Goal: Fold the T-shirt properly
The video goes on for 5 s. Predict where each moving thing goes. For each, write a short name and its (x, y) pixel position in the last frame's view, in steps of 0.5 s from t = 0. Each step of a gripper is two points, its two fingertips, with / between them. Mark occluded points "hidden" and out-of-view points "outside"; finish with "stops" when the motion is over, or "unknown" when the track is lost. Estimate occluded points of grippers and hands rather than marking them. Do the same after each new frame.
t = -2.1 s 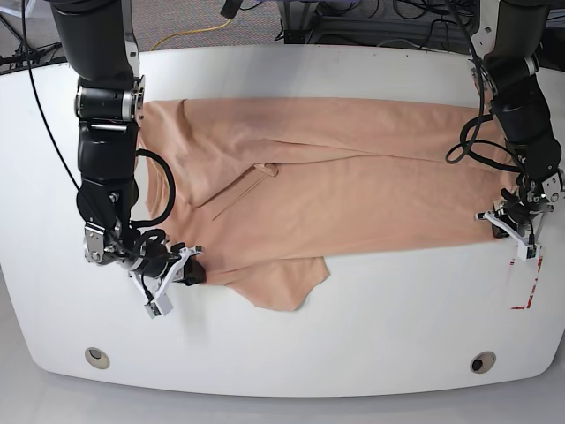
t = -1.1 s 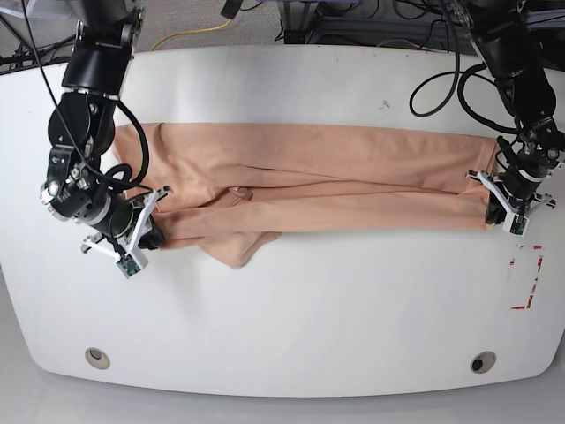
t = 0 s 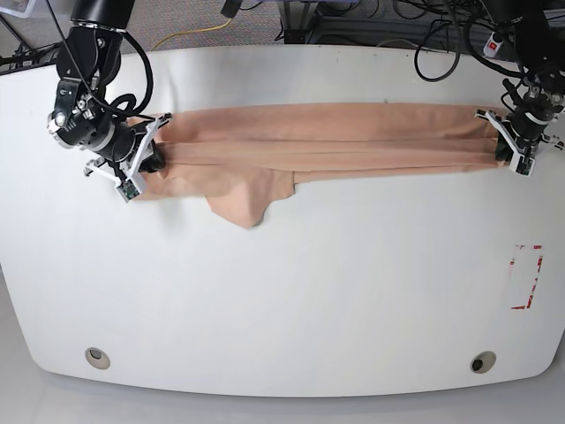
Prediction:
robot's left gripper: (506, 165)/(504, 164) (530, 188)/(504, 179) (517, 178)/(490, 169) (533, 153)/(507, 146) (537, 154)/(511, 147) (535, 155)/(510, 147) (535, 155)/(509, 147) (531, 148)/(506, 141) stops
robot's right gripper: (157, 168)/(154, 169) (178, 171)/(141, 188) (211, 207)/(178, 219) (244, 210)/(214, 218) (266, 212)/(237, 219) (262, 213)/(254, 215) (246, 230)/(246, 230) (253, 224)/(229, 233) (255, 220)/(233, 225) (265, 213)/(256, 215) (254, 225)/(253, 226)

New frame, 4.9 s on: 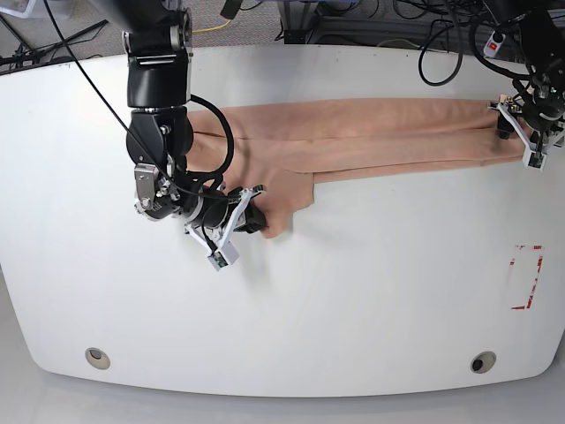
peach T-shirt: (315, 148) (318, 146) (318, 145) (318, 145) (318, 145) (318, 145) (318, 145) (318, 145) (318, 145) (313, 146) (293, 149)
robot's left gripper: (531, 149)/(506, 142) (531, 149)/(506, 142) (524, 150)/(499, 143) (524, 151)/(499, 143) (530, 176)/(504, 168) (543, 170)/(509, 165) (529, 141)/(498, 143) (520, 141)/(490, 144) (500, 145)/(485, 147) (494, 152)/(492, 152) (422, 172)/(420, 171)
robot's right gripper: (259, 225)/(258, 226) (223, 205)/(222, 206) (217, 163)/(216, 164) (171, 161)/(144, 162) (211, 160)/(183, 167) (226, 156)/(201, 161) stops

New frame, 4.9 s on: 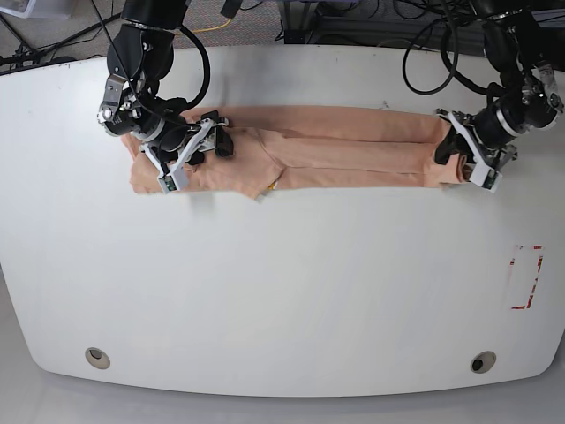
peach T-shirt: (296, 148) (281, 149) (269, 150) (266, 151) (264, 151) (263, 151) (262, 151) (262, 151) (265, 152) (263, 158) (288, 175)
robot's left gripper: (439, 169)/(437, 168) (356, 177)/(354, 176) (335, 174)/(333, 173) (315, 185)/(289, 166) (328, 197)/(301, 175) (394, 197)/(373, 185) (385, 173)/(384, 173) (385, 170)/(385, 169) (386, 170)/(385, 170) (378, 177)/(378, 177) (368, 184)/(367, 184)
robot's right gripper: (226, 154)/(202, 159) (226, 153)/(202, 158) (226, 153)/(201, 158) (226, 155)/(201, 160) (226, 156)/(201, 161) (184, 189)/(155, 192) (120, 180)/(99, 170) (148, 171)/(129, 160) (166, 167)/(158, 163) (156, 179)/(155, 179) (211, 196)/(210, 196)

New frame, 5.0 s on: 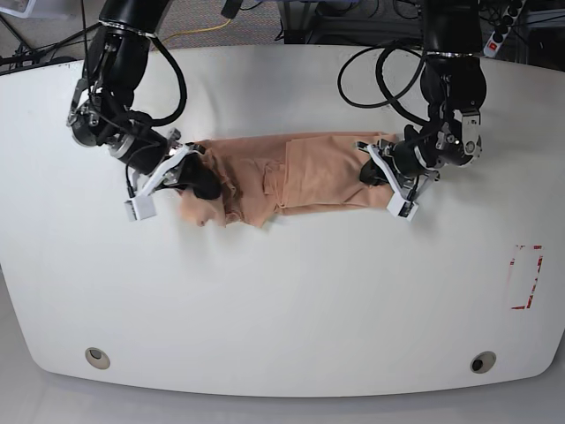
peach T-shirt: (288, 175) (316, 178) (320, 183) (325, 185) (330, 184) (330, 184) (330, 184) (330, 184) (327, 188) (325, 191) (319, 193)
robot's left gripper: (368, 184)/(367, 184) (362, 190)/(361, 190) (362, 190)/(361, 190) (360, 191)/(360, 191) (415, 212)/(400, 211) (516, 195)/(501, 195) (517, 178)/(502, 178) (516, 174)/(500, 173) (507, 173)/(492, 171) (442, 209)/(425, 201) (351, 203)/(334, 191)
robot's right gripper: (211, 196)/(210, 196) (289, 208)/(287, 208) (314, 224)/(313, 224) (346, 217)/(336, 219) (355, 208)/(333, 215) (363, 182)/(343, 193) (372, 203)/(348, 222) (331, 222)/(315, 233) (316, 225)/(307, 229) (301, 248)/(290, 253) (287, 212)/(277, 217)

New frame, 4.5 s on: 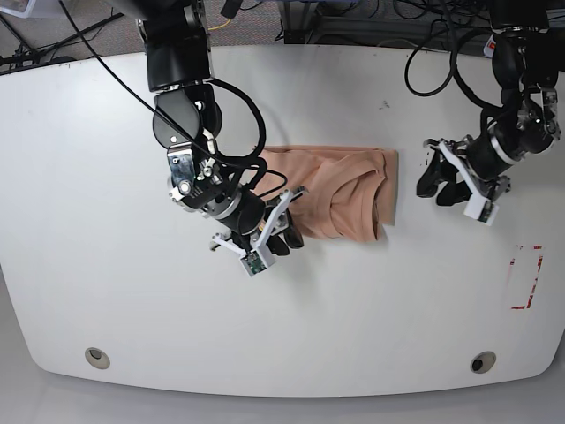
peach T-shirt: (325, 191) (319, 193) (314, 196) (308, 198) (313, 197) (318, 197) (335, 198) (344, 200) (350, 199) (357, 198) (343, 191)
robot's left gripper: (442, 209)/(425, 201) (351, 203)/(334, 191) (393, 183)/(379, 173) (431, 212)/(415, 202) (341, 254)/(324, 243) (359, 234)/(344, 226) (391, 249)/(375, 239) (386, 206)/(370, 191) (422, 167)/(406, 156) (433, 200)/(418, 191) (401, 230)/(387, 219)
robot's right gripper: (301, 248)/(290, 253) (287, 212)/(277, 217) (277, 213)/(267, 217) (279, 233)/(269, 239) (275, 242)/(265, 246) (258, 231)/(249, 235) (258, 240)/(248, 245) (276, 259)/(266, 264) (283, 263)/(273, 267) (291, 242)/(282, 247) (279, 199)/(270, 206)

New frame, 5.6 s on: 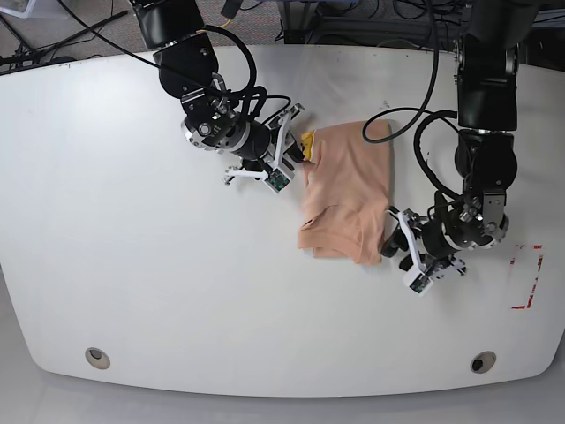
peach T-shirt: (346, 192) (346, 191) (343, 190) (339, 190) (337, 190) (352, 192) (427, 201) (479, 192) (526, 179) (563, 168) (563, 167)
robot's left gripper: (401, 269)/(386, 258) (415, 236)/(399, 222) (437, 196)/(421, 184) (435, 196)/(418, 185) (360, 232)/(330, 219) (349, 207)/(314, 201) (428, 212)/(397, 203) (537, 192)/(510, 183) outside/(558, 173) (534, 218)/(507, 206) (476, 220)/(444, 216)
robot's right gripper: (296, 164)/(287, 171) (294, 184)/(284, 193) (342, 159)/(333, 169) (312, 162)/(304, 170) (265, 193)/(255, 201) (259, 195)/(249, 203) (256, 196)/(246, 204) (247, 204)/(236, 211) (245, 204)/(234, 212) (237, 212)/(227, 220) (193, 211)/(182, 216)

